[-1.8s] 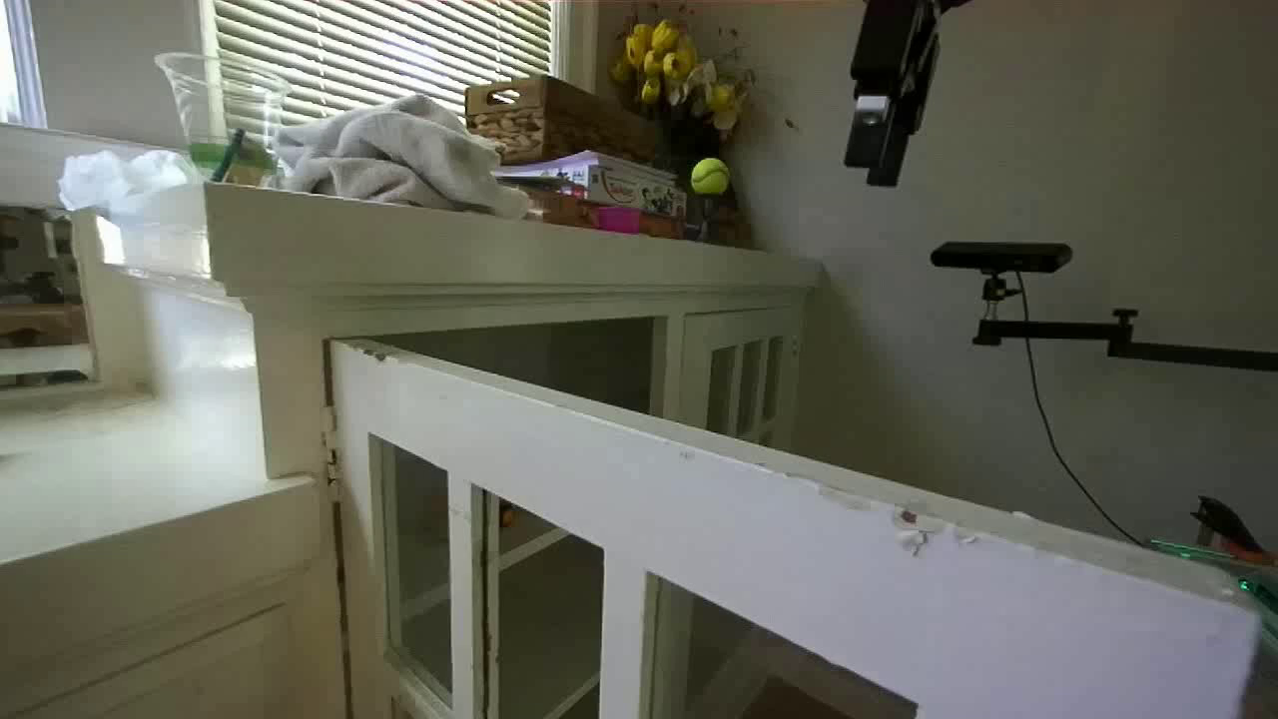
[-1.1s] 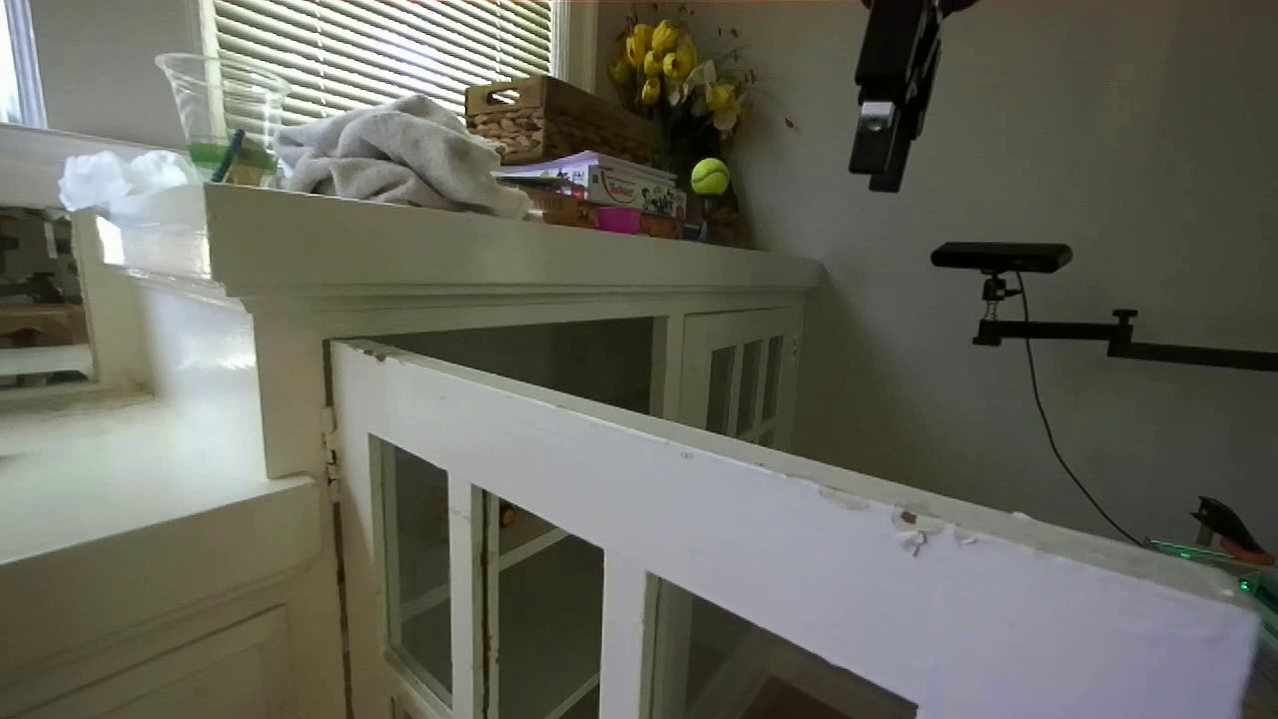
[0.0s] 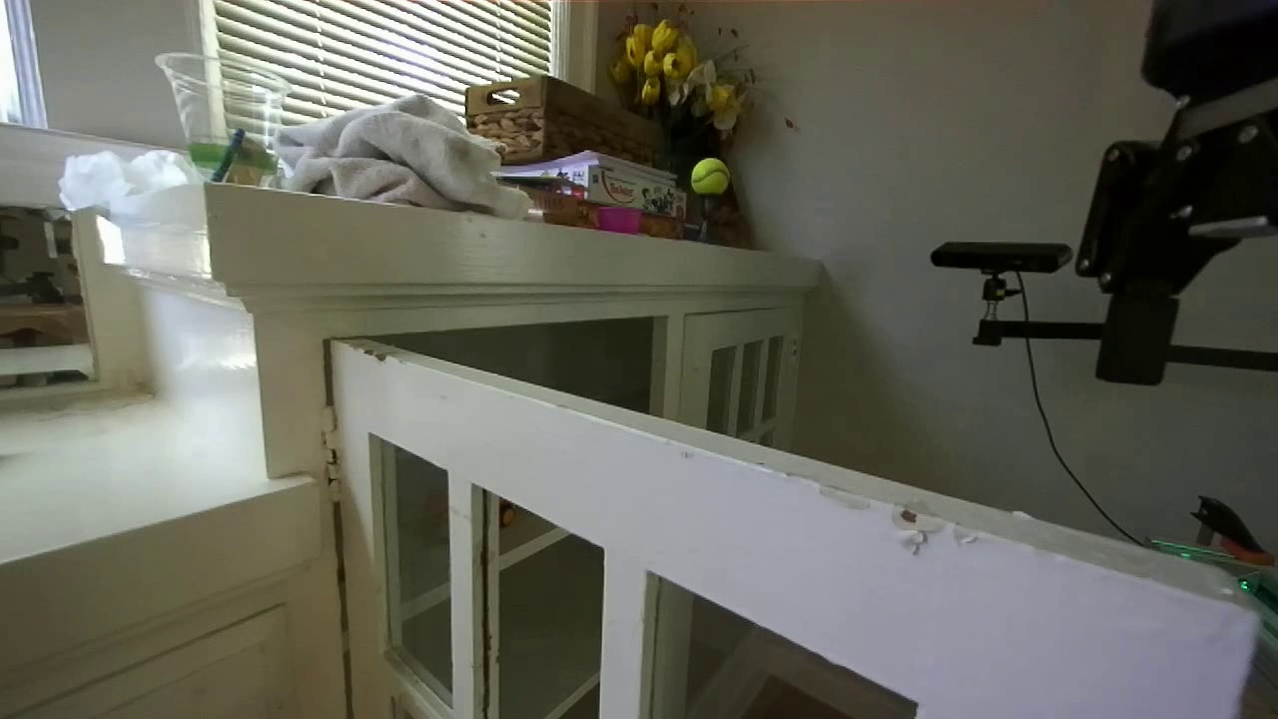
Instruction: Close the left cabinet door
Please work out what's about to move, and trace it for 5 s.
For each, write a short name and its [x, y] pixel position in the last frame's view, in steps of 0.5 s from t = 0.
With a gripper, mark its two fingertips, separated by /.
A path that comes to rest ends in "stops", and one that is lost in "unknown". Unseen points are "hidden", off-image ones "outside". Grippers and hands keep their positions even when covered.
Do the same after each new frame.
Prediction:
white glass-paned cabinet door: [731, 579] [731, 579] [731, 579] [731, 579] [731, 577] [730, 573] [721, 567] [700, 560] [672, 551] [649, 545] [630, 542]
gripper: [1131, 385]/outside [1172, 433]/outside [1118, 481]/outside [1064, 519]/outside [956, 485]/[1121, 639] [897, 450]/[995, 585] [870, 420]/[937, 537] [838, 367]/[867, 451] [817, 350]/[830, 417] [816, 352]/[826, 410] [804, 334]/[811, 390]

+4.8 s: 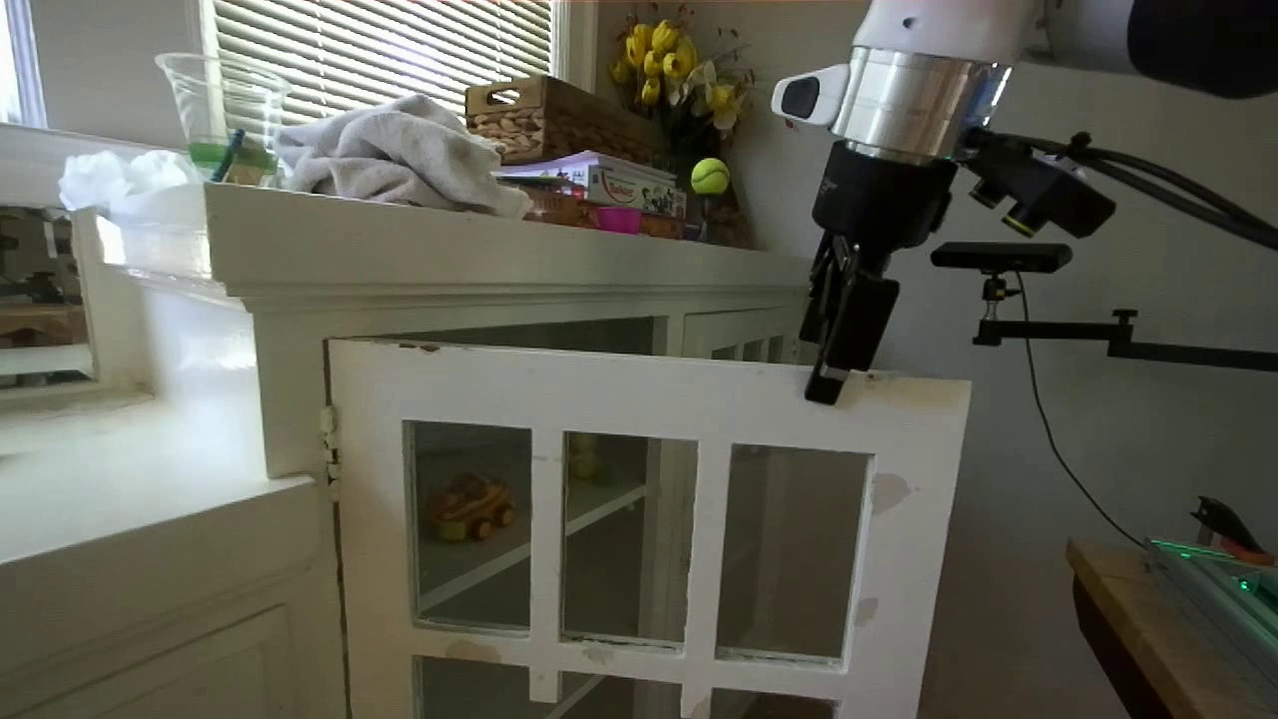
white glass-paned cabinet door: [639, 543] [617, 539] [595, 535] [576, 533] [557, 531] [537, 529] [532, 529] [529, 529] [520, 528] [510, 527] [504, 525]
gripper: [810, 343]/[818, 399] [794, 323]/[800, 378] [783, 323]/[783, 377] [763, 321]/[747, 369] [740, 319]/[711, 362] [729, 313]/[696, 354] [727, 334]/[686, 367] [728, 360]/[680, 385] [693, 352]/[644, 372] [666, 344]/[619, 363] [652, 341]/[608, 361]

